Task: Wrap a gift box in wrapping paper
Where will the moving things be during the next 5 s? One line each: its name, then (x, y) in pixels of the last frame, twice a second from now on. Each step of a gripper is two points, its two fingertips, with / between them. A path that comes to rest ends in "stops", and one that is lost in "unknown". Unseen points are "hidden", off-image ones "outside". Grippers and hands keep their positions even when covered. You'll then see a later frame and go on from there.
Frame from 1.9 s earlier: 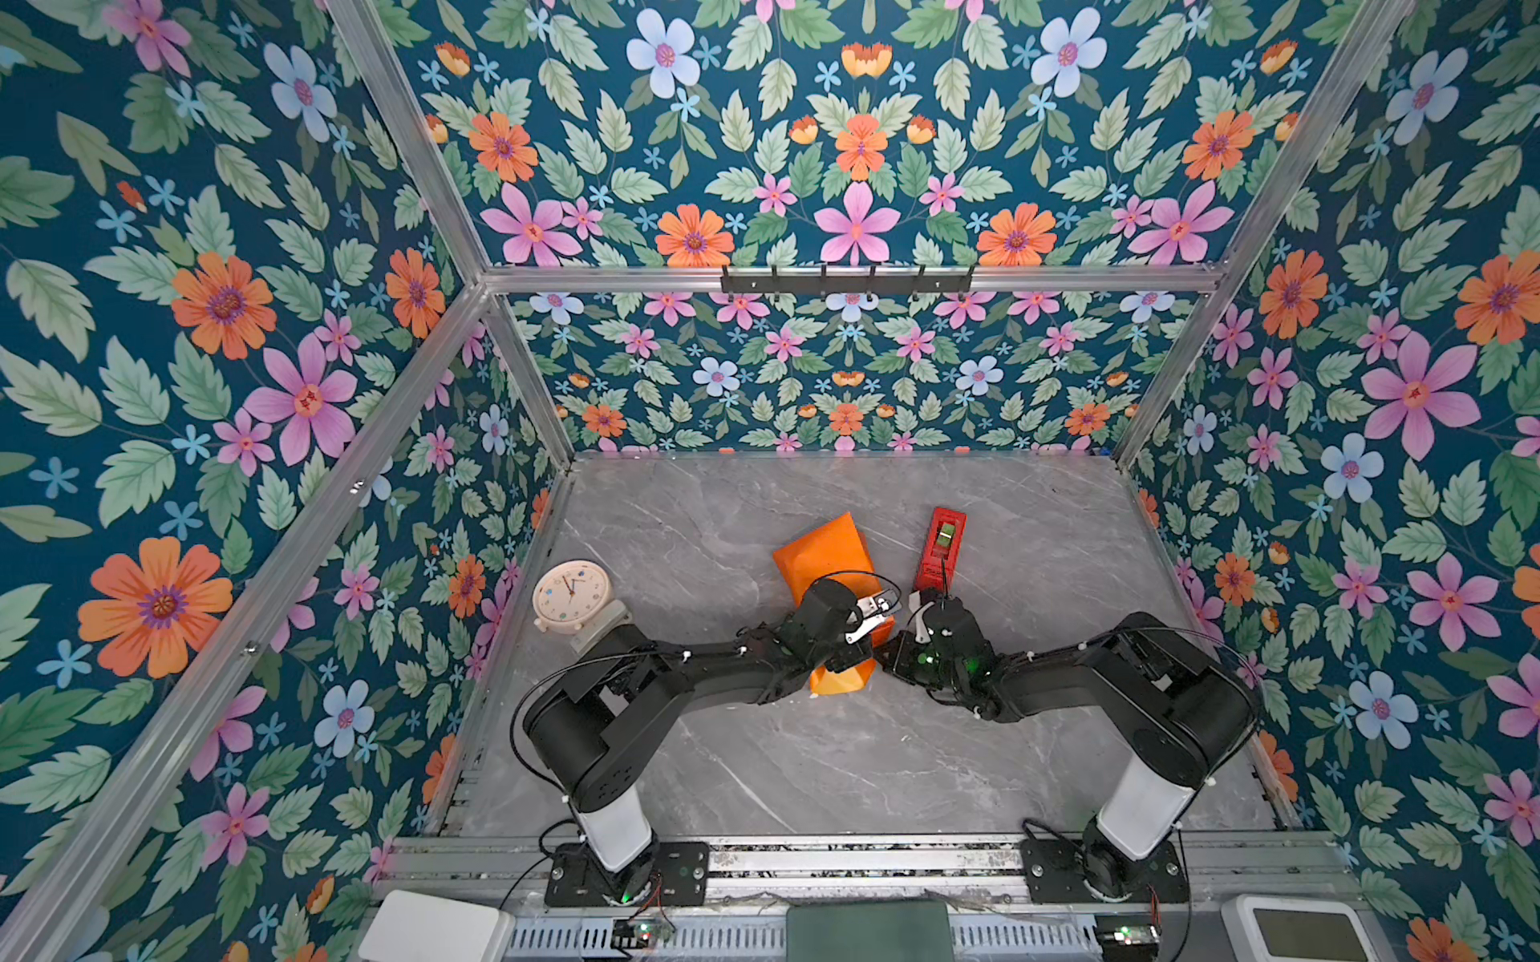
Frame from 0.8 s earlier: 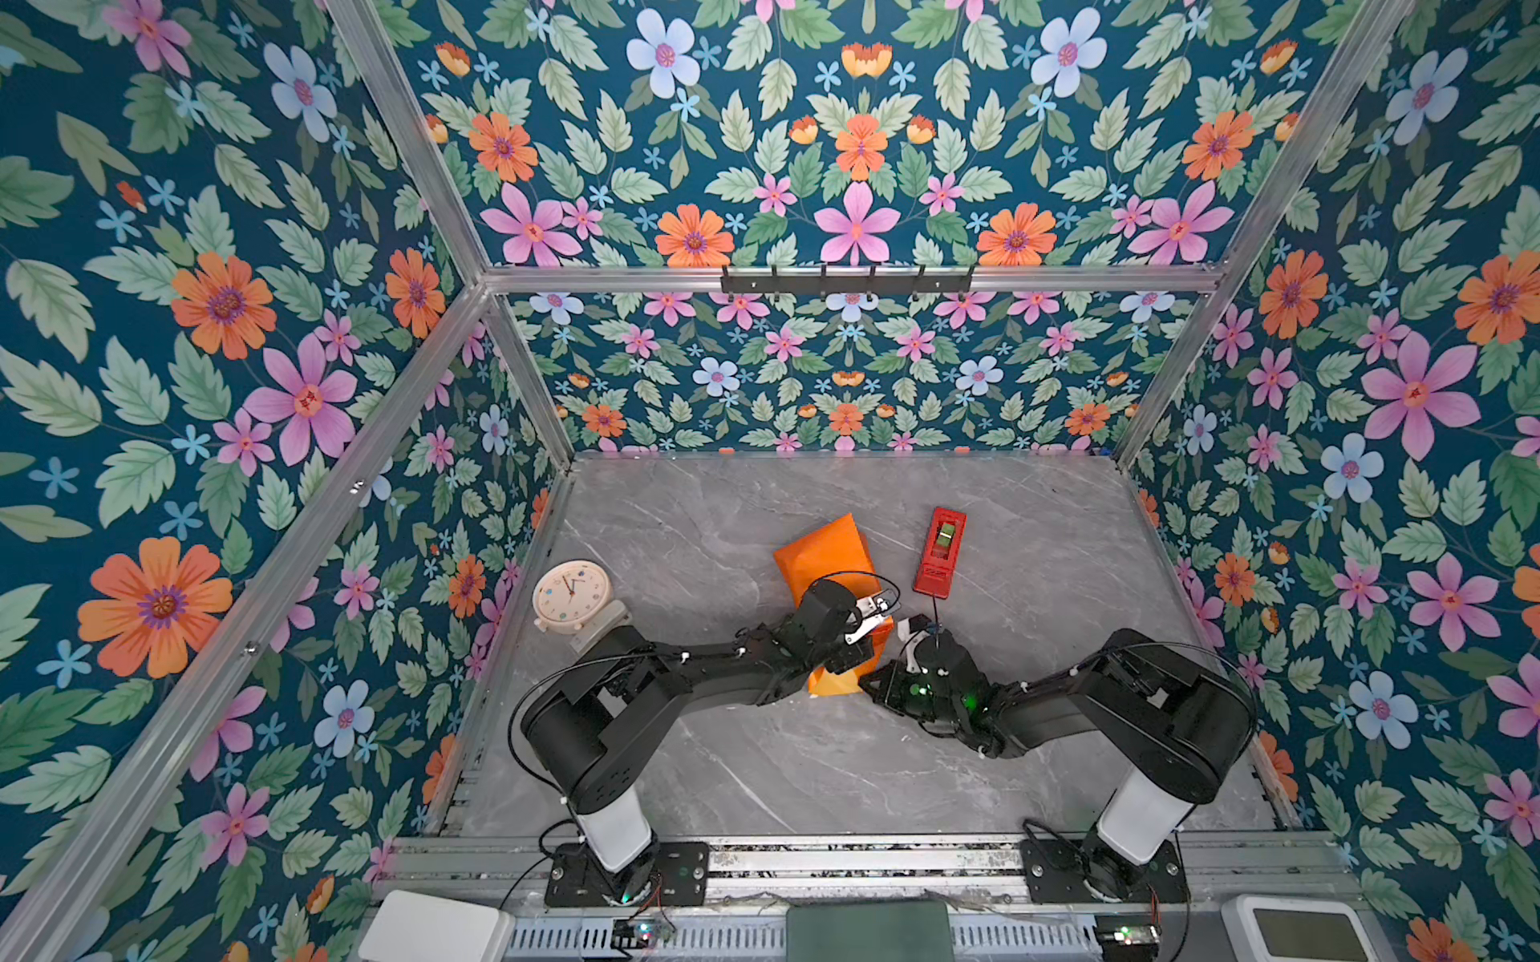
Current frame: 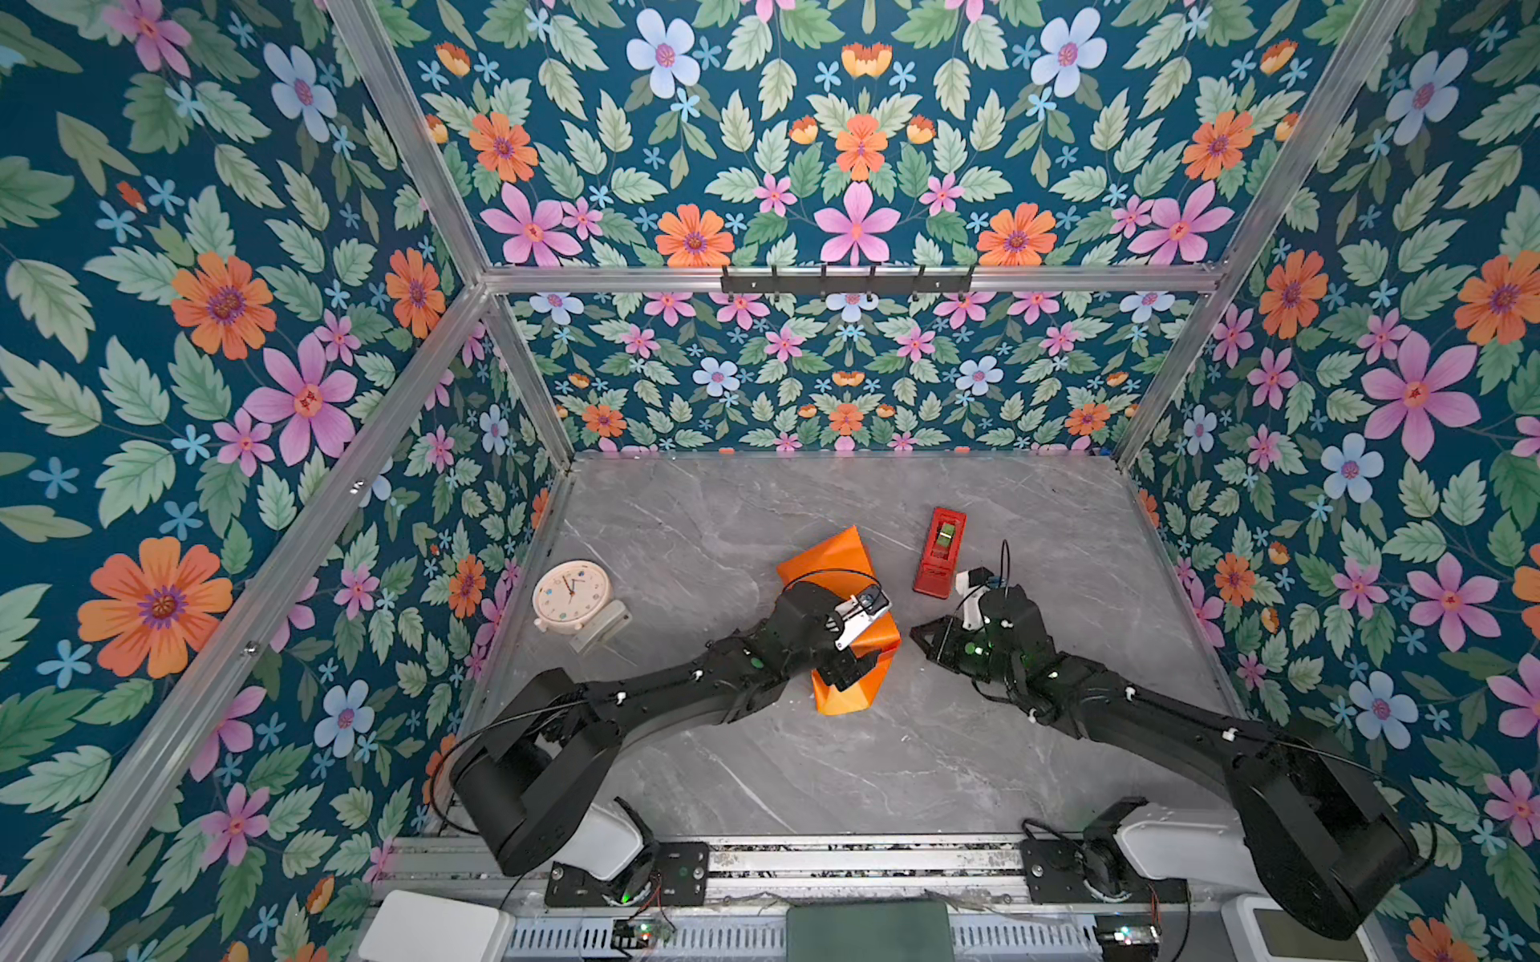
robot's left gripper: (847, 604)/(877, 649) (786, 619)/(826, 620) (809, 615)/(844, 611) (758, 658)/(782, 653) (781, 669)/(818, 676) (791, 665)/(810, 671) (797, 668)/(809, 671) (779, 669)/(813, 676) (777, 664)/(789, 663) (793, 670)/(803, 670) (794, 668)/(803, 669)
robot's right gripper: (910, 633)/(914, 635) (877, 604)/(895, 613) (880, 633)/(896, 642) (866, 610)/(879, 610) (843, 623)/(852, 622) stops

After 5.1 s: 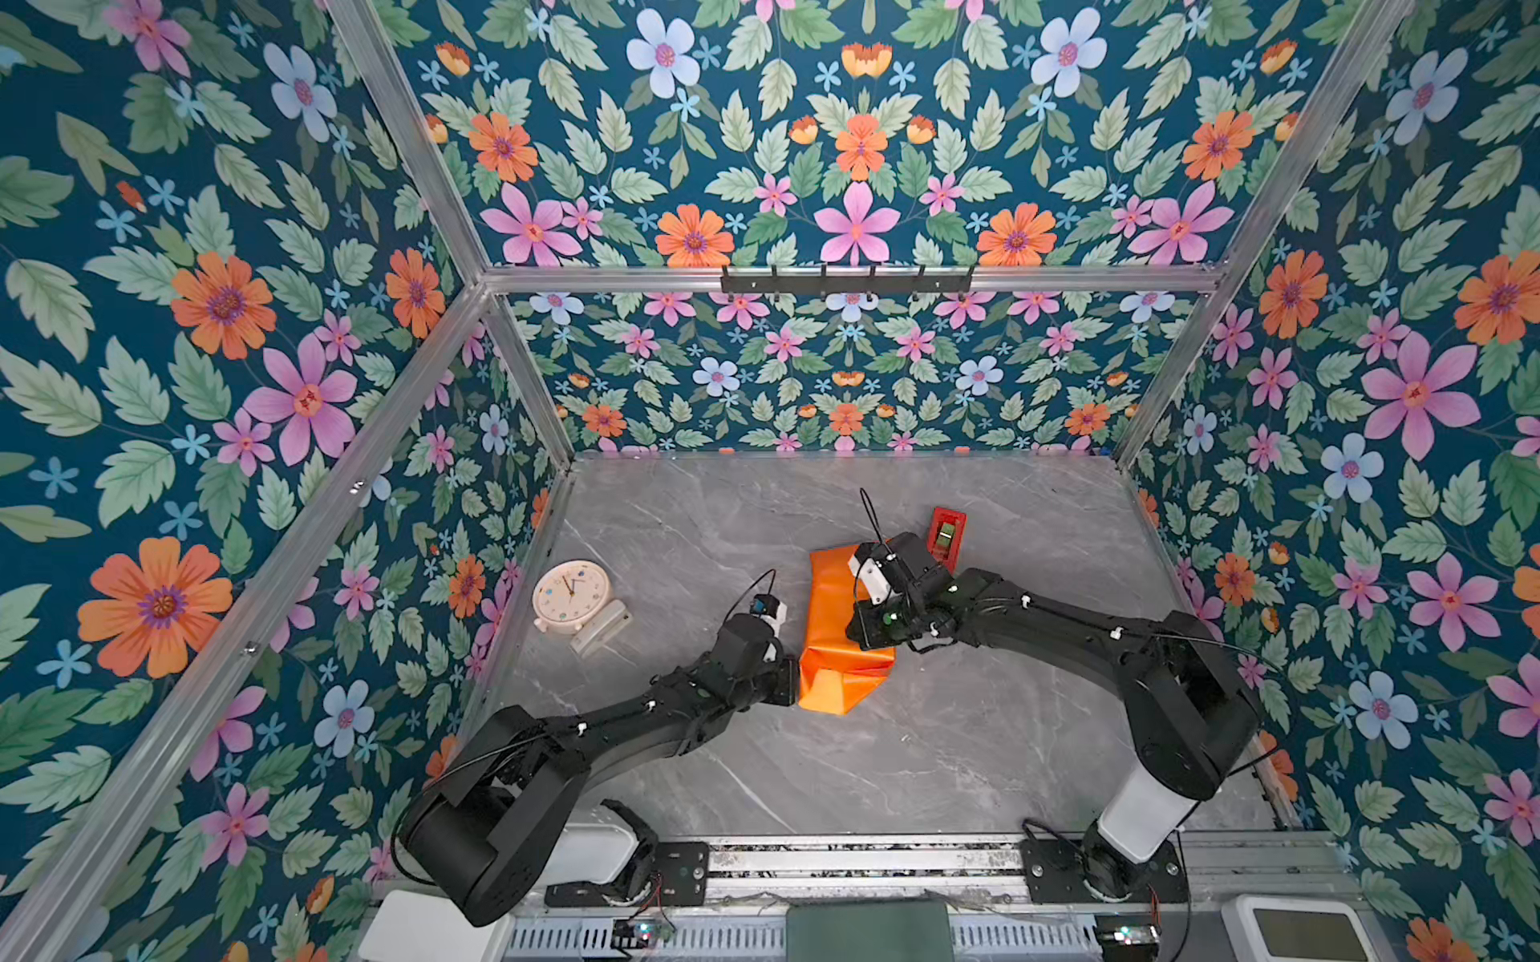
robot's left gripper: (792, 666)/(801, 667) (798, 665)/(806, 667) (806, 667)/(813, 669) (814, 664)/(820, 666) (822, 667)/(828, 668) (823, 669)/(830, 670) (825, 668)/(835, 671) (823, 671)/(834, 674) (820, 678)/(825, 680) (830, 686)/(834, 688) (837, 696)/(838, 696)

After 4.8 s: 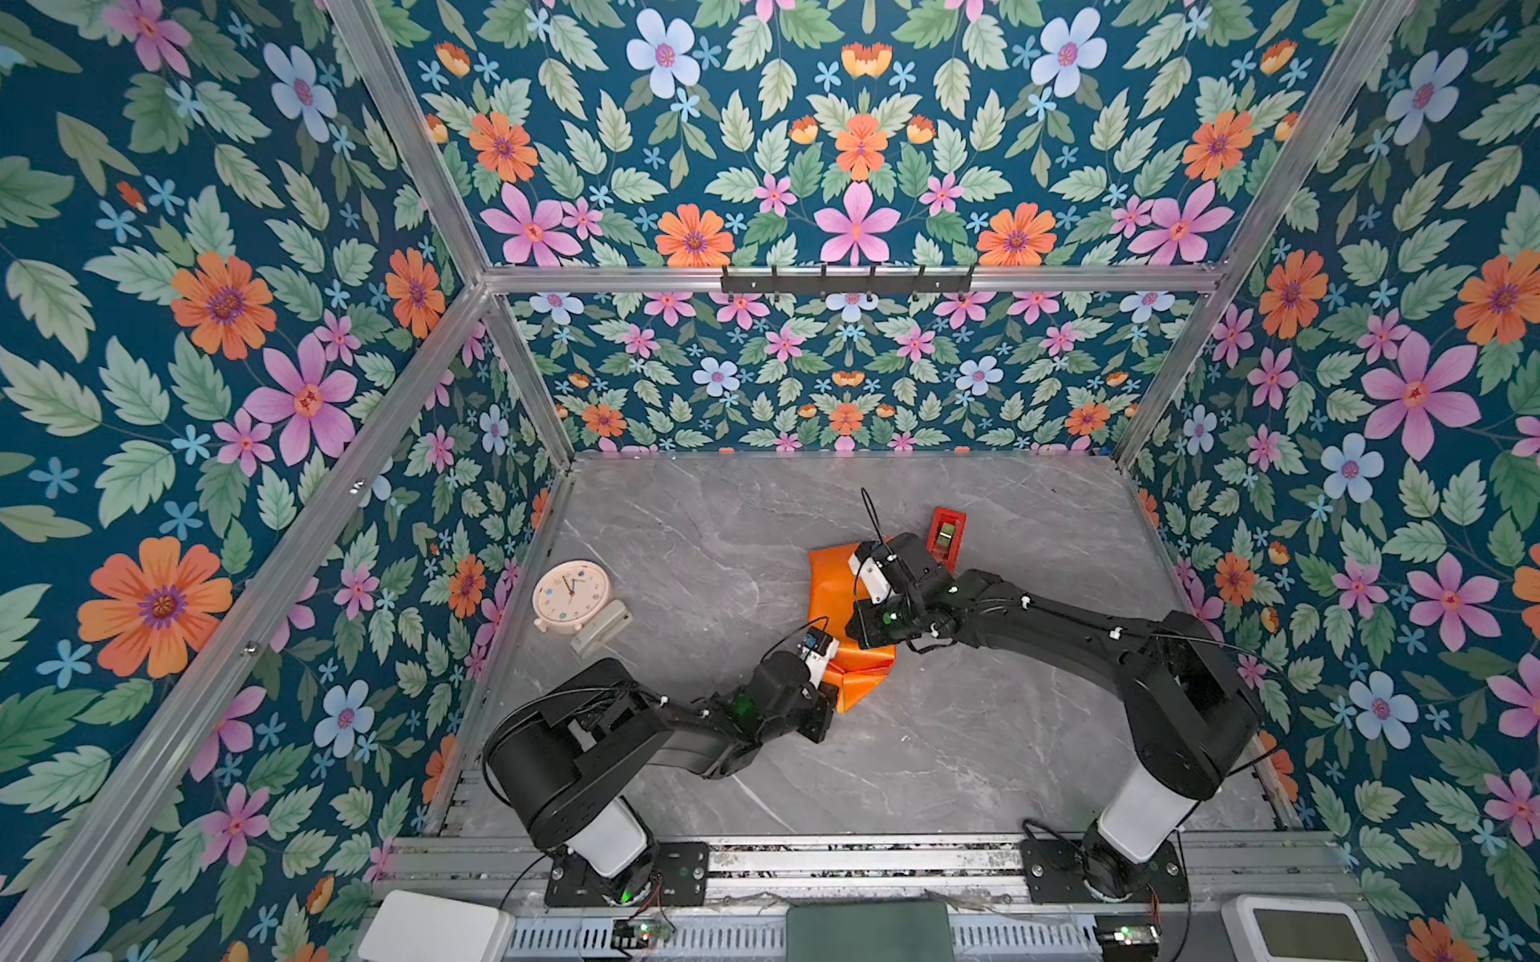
robot's left gripper: (835, 691)/(836, 692) (842, 698)/(843, 699) (824, 677)/(826, 678) (815, 671)/(816, 672) (817, 671)/(818, 671) (822, 676)/(823, 676) (829, 689)/(830, 689) (836, 698)/(837, 698) (840, 691)/(845, 695) (794, 621)/(818, 626) (801, 602)/(826, 597)
robot's right gripper: (848, 633)/(852, 632) (847, 633)/(852, 632) (847, 632)/(852, 632) (847, 632)/(852, 632) (847, 633)/(852, 632) (847, 633)/(852, 632) (848, 633)/(852, 632) (848, 633)/(852, 632) (847, 631)/(852, 631) (859, 606)/(871, 604) (874, 624)/(898, 629)

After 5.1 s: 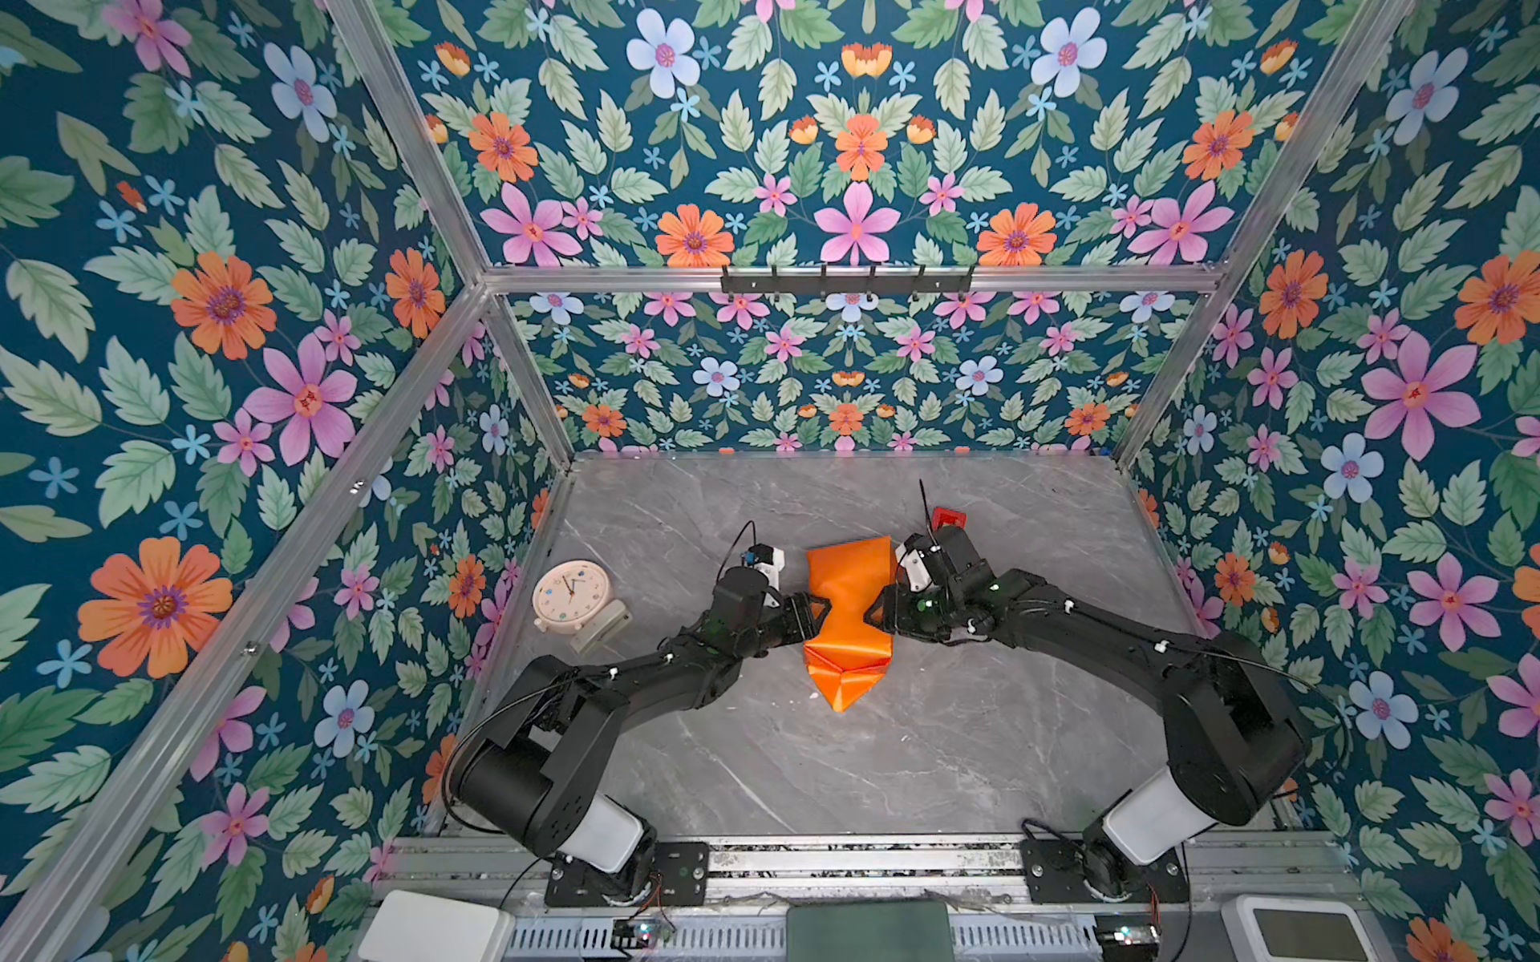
gift box in orange wrapping paper: (849, 616) (833, 599) (830, 598) (829, 595) (827, 592) stops
robot's left gripper: (805, 608)/(828, 602) (794, 612)/(821, 604) (801, 644)/(828, 649) (820, 660)/(843, 673) (824, 664)/(847, 678) (827, 676)/(846, 690) (831, 670)/(849, 686) (834, 667)/(849, 688) (839, 663)/(851, 685) (830, 667)/(842, 689) (826, 667)/(839, 689)
robot's right gripper: (866, 617)/(891, 623) (850, 578)/(873, 584) (876, 665)/(898, 669) (862, 672)/(877, 680) (859, 672)/(870, 681) (857, 668)/(862, 673) (861, 669)/(862, 670) (864, 666)/(864, 666) (864, 664)/(865, 665) (861, 667)/(870, 675) (850, 659)/(859, 667)

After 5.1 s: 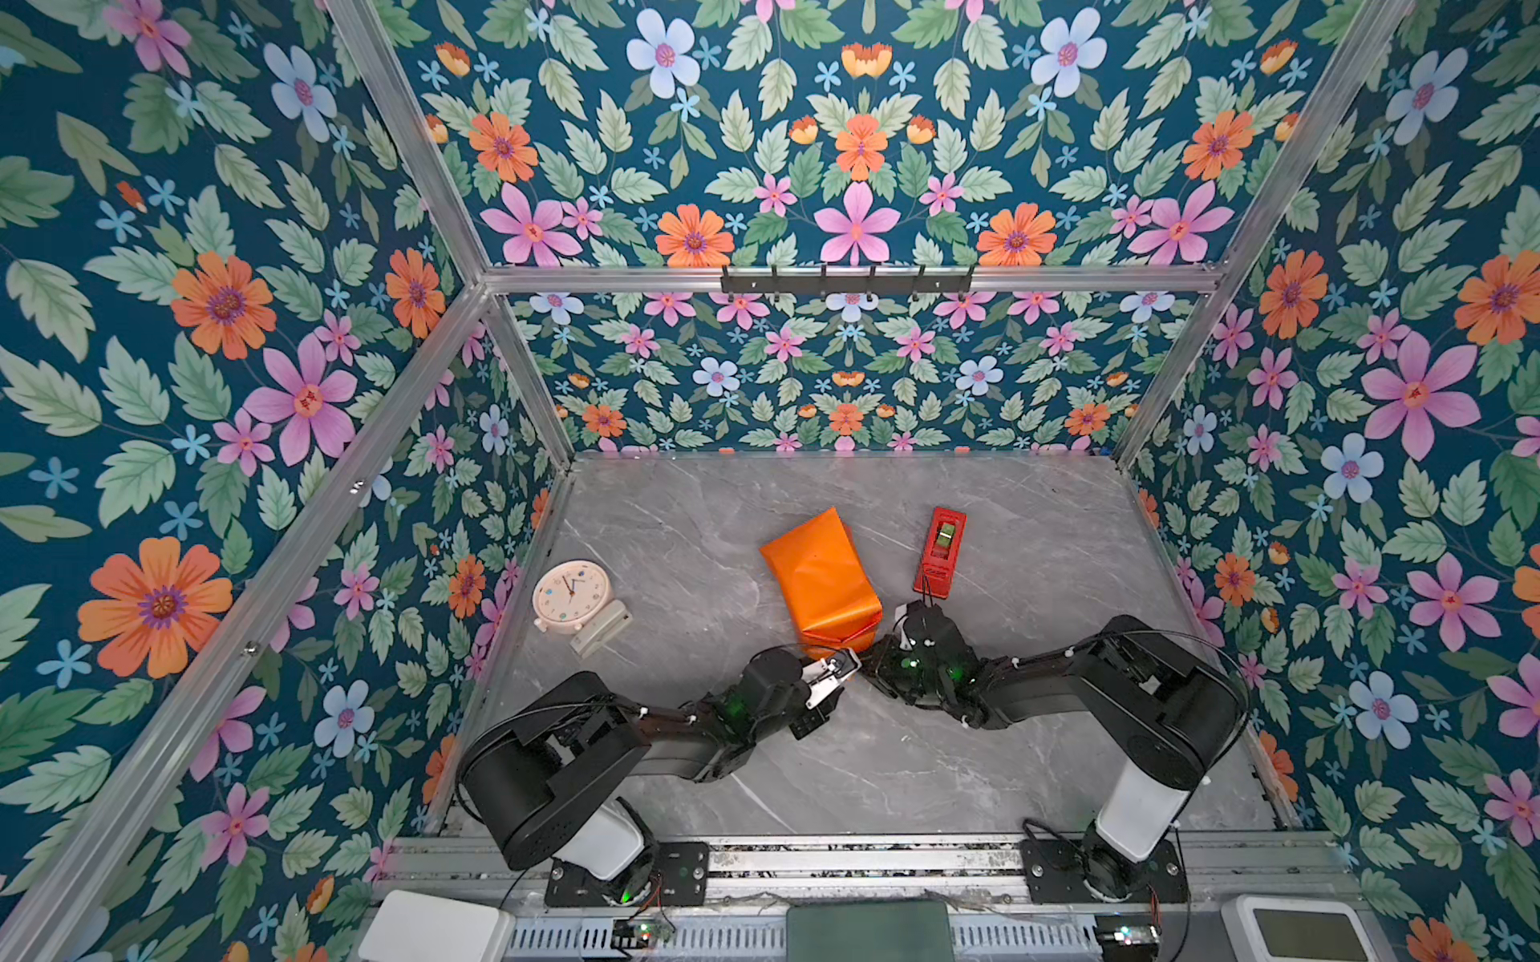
gift box in orange wrapping paper: (821, 582) (823, 585) (828, 588) (832, 591) (833, 592) (833, 592) (835, 599) stops
robot's right gripper: (852, 660)/(859, 666) (860, 664)/(861, 664) (865, 666)/(866, 666) (863, 659)/(864, 660) (863, 662)/(864, 663) (862, 660)/(863, 661) (888, 641)/(898, 654) (876, 596)/(909, 611) (874, 623)/(907, 633) (871, 631)/(902, 640) (871, 639)/(902, 647)

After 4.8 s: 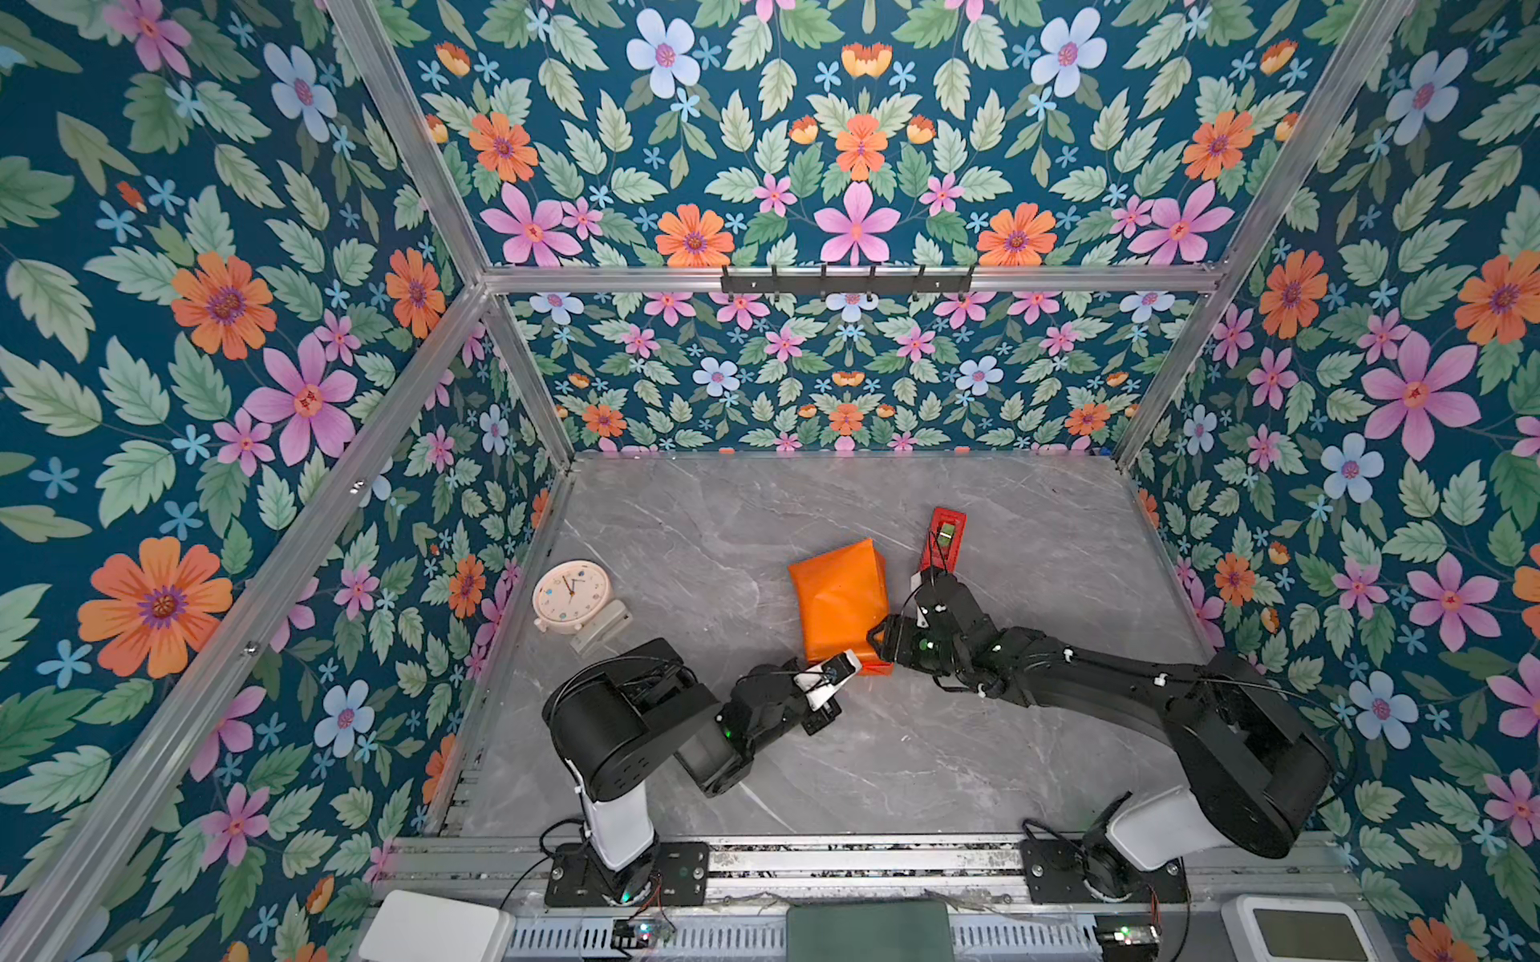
robot's left gripper: (846, 665)/(846, 665) (850, 664)/(850, 664) (850, 664)/(850, 665) (850, 664)/(850, 665) (850, 665)/(850, 666) (851, 665)/(852, 666) (848, 662)/(859, 679) (841, 649)/(862, 691) (820, 634)/(846, 690) stops
robot's right gripper: (870, 638)/(900, 647) (871, 638)/(905, 645) (876, 666)/(920, 662) (860, 681)/(896, 663) (854, 669)/(886, 651) stops

